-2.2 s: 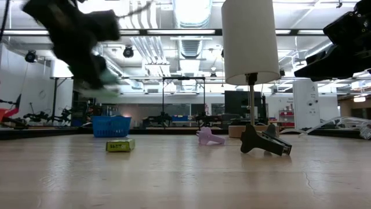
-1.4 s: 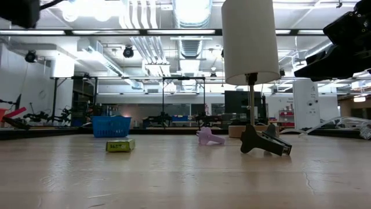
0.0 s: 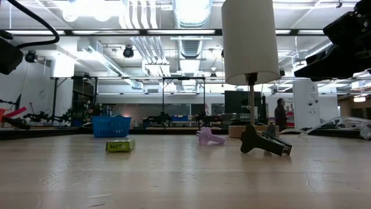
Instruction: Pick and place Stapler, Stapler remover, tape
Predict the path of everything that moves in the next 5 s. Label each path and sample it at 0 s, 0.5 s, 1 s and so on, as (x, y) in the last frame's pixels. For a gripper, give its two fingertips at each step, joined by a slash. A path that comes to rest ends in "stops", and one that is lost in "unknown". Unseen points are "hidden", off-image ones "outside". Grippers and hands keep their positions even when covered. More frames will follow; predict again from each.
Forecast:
robot's left gripper: outside outside outside (66, 42)/(66, 31) (116, 22)/(118, 12) (140, 50)/(145, 44) (158, 64)/(165, 59) (173, 71)/(179, 66) (184, 88)/(190, 83) (196, 92)/(200, 88) (203, 99)/(209, 98)

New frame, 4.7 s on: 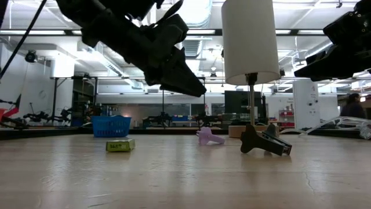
purple staple remover: (210, 137) (210, 137) (210, 137) (211, 137) (208, 135) (179, 121) (105, 91) (14, 67) hidden hidden hidden
robot's left gripper: (198, 92)/(202, 89) (206, 112)/(211, 114) (204, 122)/(210, 126) (205, 127)/(207, 128) (204, 127)/(204, 127) (181, 108)/(181, 108) (106, 72)/(106, 72) outside outside outside outside

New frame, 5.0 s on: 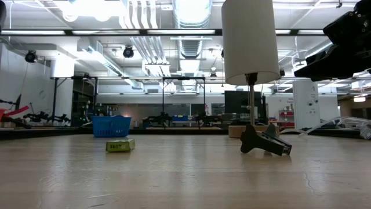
black staple remover: (265, 140) (265, 140) (265, 140) (265, 140) (265, 140) (265, 140) (265, 140) (262, 139) (257, 138) (235, 135) (186, 124)
robot's left gripper: outside (12, 39)/(3, 28) outside (131, 38)/(134, 34) (193, 73)/(195, 71) (244, 87)/(246, 87) (251, 116)/(252, 119) (253, 125)/(254, 127) (251, 122)/(251, 122) (241, 121)/(241, 122) (189, 104)/(188, 104)

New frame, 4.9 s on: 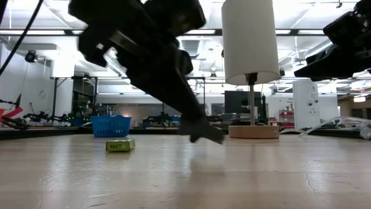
black staple remover: (200, 129) (130, 103) hidden hidden hidden hidden hidden hidden hidden hidden hidden
robot's left gripper: (200, 109)/(200, 109) (134, 85)/(134, 85) (26, 39)/(25, 38) outside outside outside outside outside (34, 45)/(29, 42) (51, 16)/(44, 9) (83, 54)/(80, 49)

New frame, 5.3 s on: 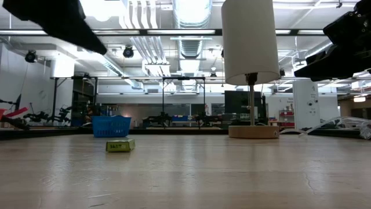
robot's left gripper: (103, 47)/(100, 42) (131, 39)/(129, 32) (142, 46)/(140, 42) (147, 51)/(144, 48) (148, 51)/(145, 47) (114, 63)/(102, 48) (1, 86)/outside outside (16, 158)/outside (22, 153)/outside (89, 125)/(78, 128)
robot's right gripper: (296, 74)/(296, 74) (296, 74)/(296, 74) (296, 74)/(296, 74) (296, 74)/(296, 74) (296, 74)/(296, 74) (296, 74)/(296, 74) (296, 74)/(296, 74) (296, 74)/(296, 74) (296, 74)/(296, 74) (296, 74)/(296, 74) (293, 53)/(293, 53)

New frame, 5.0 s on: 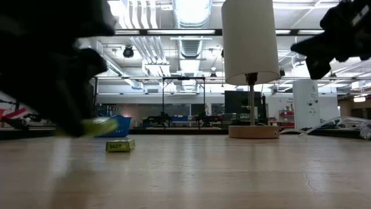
yellow-green staple box: (87, 128) (183, 52) (213, 33) (214, 33) (213, 37) (233, 43) (284, 54) hidden hidden hidden hidden
robot's left gripper: (89, 125)/(78, 128) (178, 52)/(179, 55) (207, 33)/(210, 34) (207, 33)/(211, 34) (206, 35)/(209, 36) (207, 33)/(210, 35) (190, 29)/(192, 31) (130, 95)/(124, 101) (118, 114)/(110, 118) (127, 115)/(116, 121) (127, 136)/(113, 147)
robot's right gripper: (293, 53)/(293, 53) (289, 46)/(288, 50) (266, 18)/(260, 47) (230, 16)/(230, 45) (212, 27)/(213, 49) (216, 36)/(216, 39) (271, 46)/(270, 50) outside outside outside outside

